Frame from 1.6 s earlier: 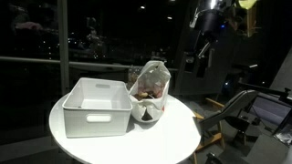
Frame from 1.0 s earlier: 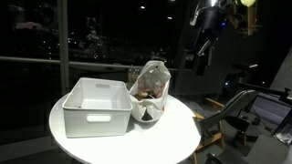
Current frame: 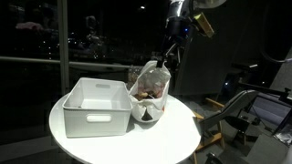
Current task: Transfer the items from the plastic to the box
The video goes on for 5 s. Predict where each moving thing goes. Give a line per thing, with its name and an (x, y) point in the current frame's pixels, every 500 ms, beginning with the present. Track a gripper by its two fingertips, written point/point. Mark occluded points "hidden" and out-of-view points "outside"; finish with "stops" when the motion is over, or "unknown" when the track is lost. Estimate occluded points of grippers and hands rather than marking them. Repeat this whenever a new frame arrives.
brown plush animal: (147, 97) (147, 97) (147, 97) (147, 98) (147, 99) (146, 99) (150, 82) (141, 72) (123, 67) (113, 80) (106, 97)
gripper: (173, 71)/(160, 68) (157, 79)/(144, 78) (152, 93)/(139, 95) (149, 101)/(136, 104) (148, 104)/(142, 106) (147, 103)/(146, 103) (158, 85)/(156, 85) (146, 61)/(144, 61) (124, 61)/(122, 61) (114, 75)/(112, 75) (114, 83)/(106, 85)

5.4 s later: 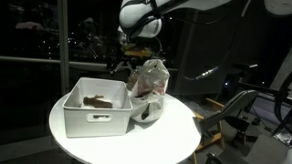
white plastic bag: (150, 92) (150, 92) (150, 93) (149, 94) (149, 96) (150, 96) (149, 97) (148, 100) (148, 100) (148, 99) (149, 96)
gripper: (128, 76)/(113, 78) (148, 83)/(134, 83) (148, 85)/(134, 85) (152, 89)/(139, 89) (157, 93)/(144, 94) (162, 94)/(149, 95) (157, 95)/(145, 95) (153, 101)/(142, 100) (152, 103)/(144, 101) (150, 101)/(148, 101) (153, 92)/(153, 92)

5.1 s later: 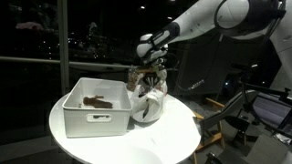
purple checkered cloth: (149, 101) (151, 88) (151, 72) (143, 54) (125, 66) (108, 82) (100, 102) stops
gripper: (154, 90)/(153, 90) (159, 72)/(159, 72) (160, 47)/(159, 46) (147, 19)/(145, 18) (119, 18)/(117, 18) (110, 54)/(107, 53) (123, 59)/(111, 59) (145, 73)/(131, 73) (155, 87)/(141, 87) (161, 91)/(148, 91) (159, 92)/(146, 92)

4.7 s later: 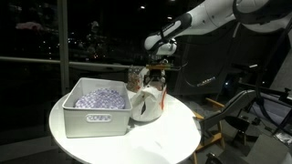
white plastic bag: (148, 95) (148, 97) (147, 99) (147, 100) (147, 101) (147, 100) (147, 98) (150, 98) (151, 100) (150, 102) (150, 103)
gripper: (163, 91)/(149, 91) (156, 95)/(144, 94) (154, 96)/(143, 94) (154, 101)/(143, 98) (152, 100)/(145, 98) (151, 100)/(149, 100) (152, 92)/(151, 92) (153, 87)/(152, 87) (153, 89)/(151, 89) (148, 95)/(147, 95) (149, 98)/(144, 97)

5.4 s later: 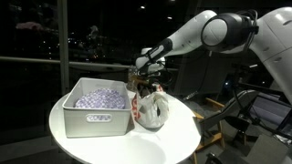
gripper: (151, 99)/(143, 96) (156, 98)/(146, 95) (160, 95)/(150, 91) (163, 99)/(151, 95) (162, 100)/(151, 97) (162, 100)/(152, 98) (157, 103)/(148, 100) (155, 104)/(149, 101) (152, 102)/(150, 102) (151, 99)/(151, 99) (152, 94)/(152, 94)

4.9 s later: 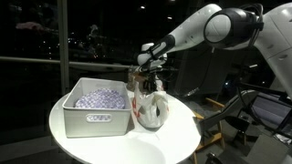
red and green plush toy: hidden hidden (151, 87) (144, 67) (120, 66) (106, 90) (103, 114) (103, 117) stops
gripper: (152, 95)/(152, 95) (154, 95)/(154, 95) (156, 87)/(156, 87) (148, 65)/(148, 65) (122, 63)/(122, 63) (112, 81)/(110, 80) (124, 81)/(112, 78) (146, 83)/(133, 79) (156, 95)/(143, 92) (158, 105)/(146, 102) (158, 111)/(148, 107)

